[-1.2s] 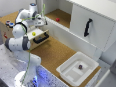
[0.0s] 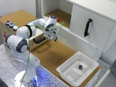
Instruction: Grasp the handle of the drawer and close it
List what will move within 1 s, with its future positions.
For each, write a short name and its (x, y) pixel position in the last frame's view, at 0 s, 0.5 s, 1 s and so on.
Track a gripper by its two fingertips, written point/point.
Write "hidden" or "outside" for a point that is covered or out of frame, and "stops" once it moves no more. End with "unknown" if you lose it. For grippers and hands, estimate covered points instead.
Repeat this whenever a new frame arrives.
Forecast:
gripper: (53, 39)/(47, 36) (55, 42)/(49, 39) (52, 41)/(47, 38)

